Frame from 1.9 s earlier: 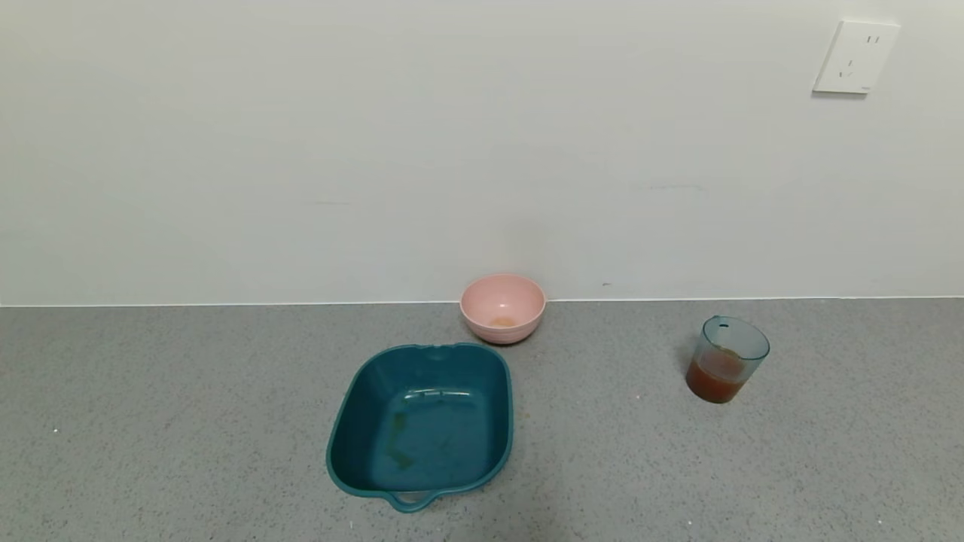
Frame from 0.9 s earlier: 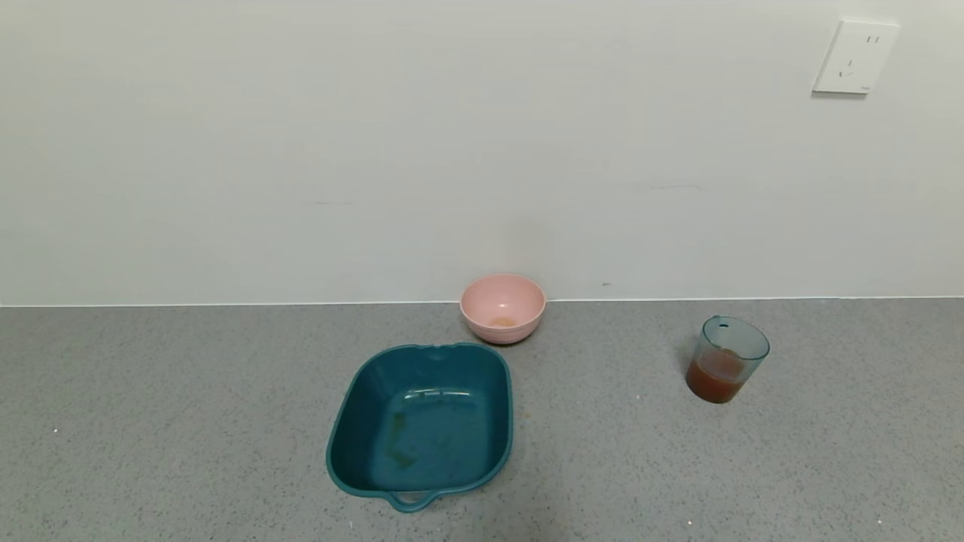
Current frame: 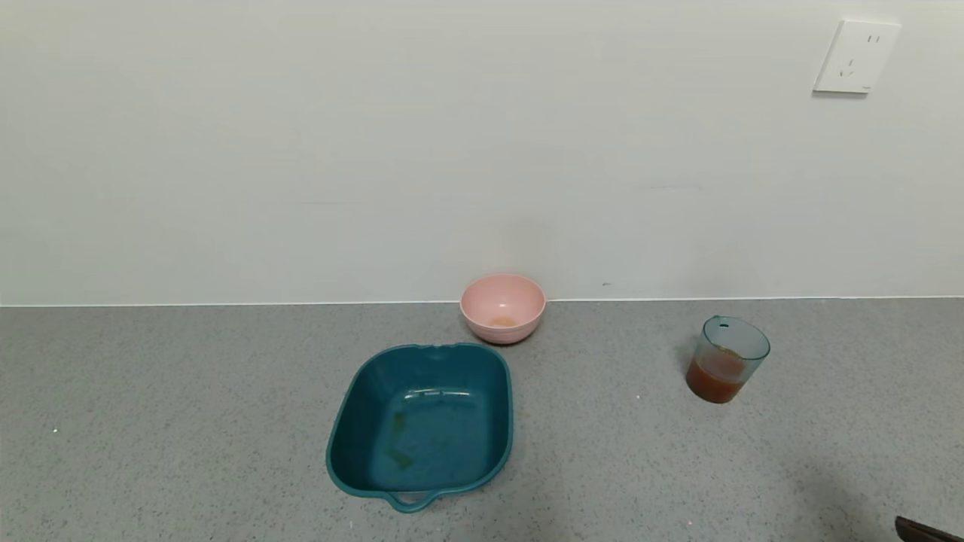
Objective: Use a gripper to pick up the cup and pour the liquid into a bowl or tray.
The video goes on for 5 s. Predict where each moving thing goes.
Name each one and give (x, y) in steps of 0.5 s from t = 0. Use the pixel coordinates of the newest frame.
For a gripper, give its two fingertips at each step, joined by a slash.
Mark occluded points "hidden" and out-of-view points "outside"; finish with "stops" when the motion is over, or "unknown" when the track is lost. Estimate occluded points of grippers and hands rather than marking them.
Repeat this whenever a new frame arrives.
black robot gripper: (896, 522)/(962, 504) (816, 469)/(890, 449) (765, 428)/(837, 415) (735, 397)/(800, 388) (721, 380)/(781, 371) (706, 366)/(764, 357) (695, 358)/(750, 349) stops

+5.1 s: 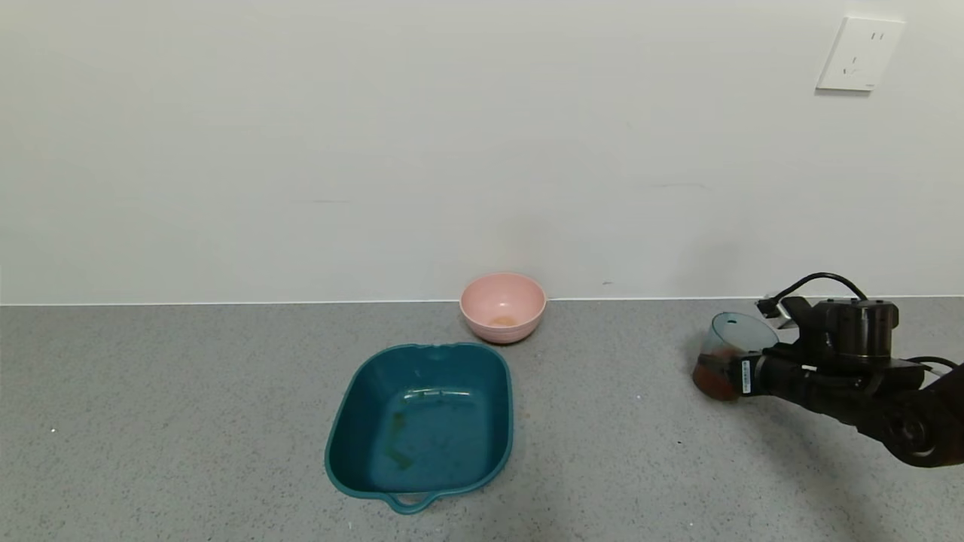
translucent blue cup: (734, 355) (736, 346) (709, 324) (691, 301) (666, 279) (633, 264) (592, 280) (551, 295) (518, 308) (507, 317) (494, 319)
black robot gripper: (699, 358)/(744, 349) (699, 351)/(745, 342) (673, 331)/(720, 322) (652, 309)/(702, 300) (625, 290)/(678, 281) (593, 280)/(647, 264) (559, 303)/(611, 275) (526, 326)/(575, 287) (500, 347)/(545, 295) (495, 363)/(531, 296) (485, 370)/(516, 291)

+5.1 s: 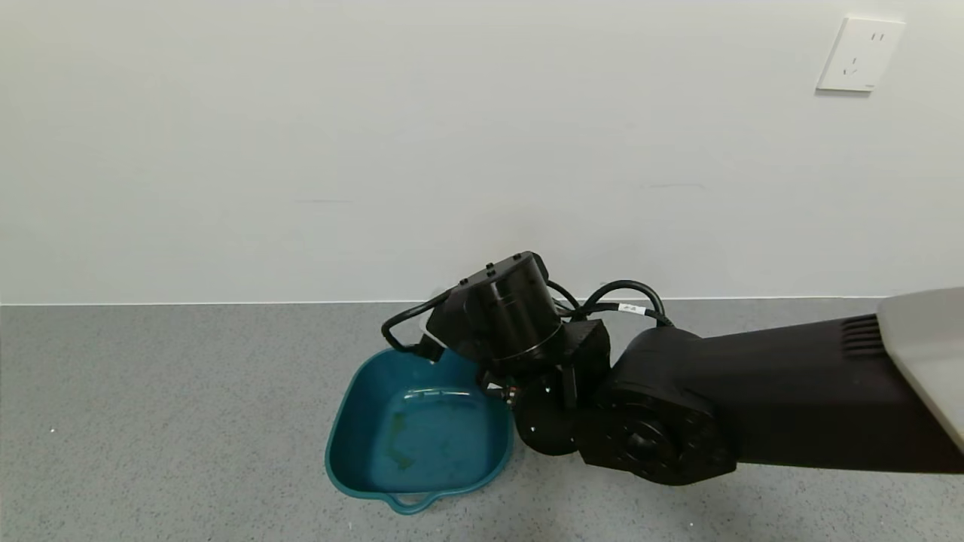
translucent blue cup: (493, 319) (491, 322) (495, 322) (503, 319) (508, 305) (505, 290) (500, 273) (498, 263) (496, 259) stops
black robot gripper: (484, 370)/(514, 291) (485, 373)/(509, 288) (490, 372)/(508, 284) (497, 368)/(509, 276) (504, 355)/(506, 260) (506, 339)/(499, 246) (507, 318)/(495, 233) (508, 306)/(492, 226) (508, 302)/(490, 223) stops

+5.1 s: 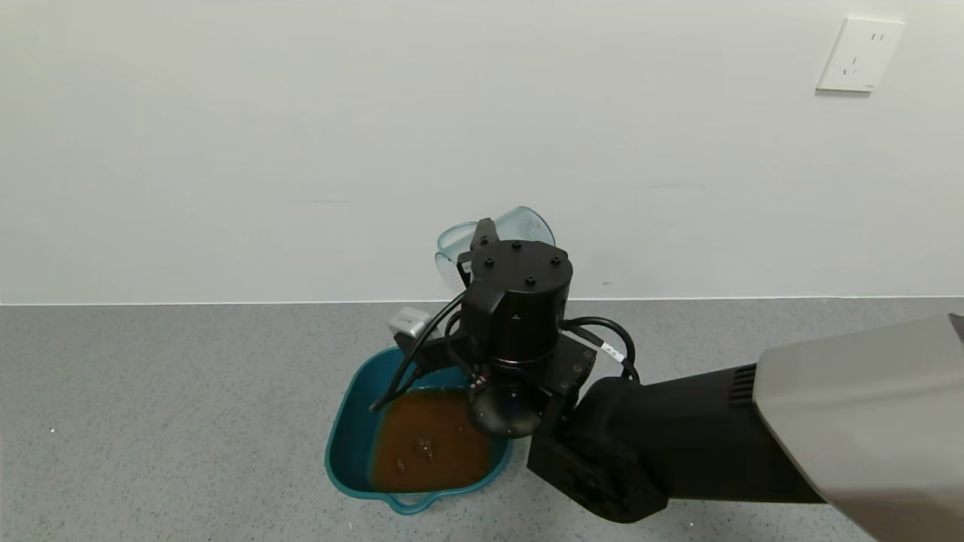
translucent blue cup: (494, 254) (497, 250) (505, 246) (523, 242) (554, 236) (630, 225) (706, 214) (771, 247) (813, 300) (857, 345) (911, 398)
black robot gripper: (508, 298)/(487, 220) (510, 294)/(491, 214) (514, 290)/(504, 209) (526, 285)/(533, 202) (547, 280)/(574, 196) (607, 264)/(668, 198) (666, 249)/(761, 200) (731, 267)/(822, 243) (755, 320)/(841, 306) (794, 356)/(873, 347) (869, 405)/(918, 397)

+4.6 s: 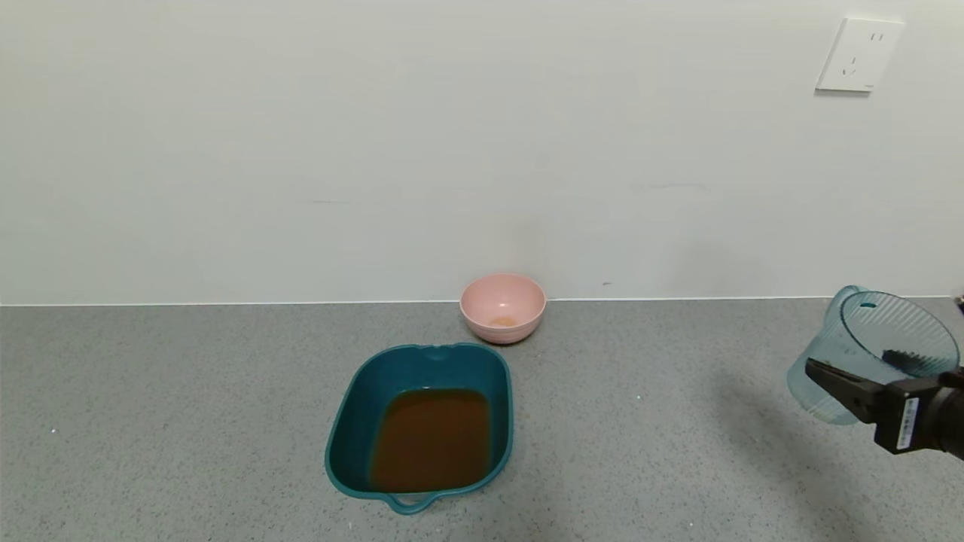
translucent blue cup: (871, 354) (921, 409) (962, 451) (952, 417) (895, 408) (849, 451) (836, 468) stops
black robot gripper: (807, 364)/(884, 355) (884, 415)/(927, 407) (950, 454)/(962, 447) (929, 423)/(956, 416) (841, 415)/(914, 411) (799, 453)/(866, 451) (788, 471)/(854, 468) (805, 479)/(877, 474) (821, 487)/(900, 481) (846, 505)/(933, 497) outside

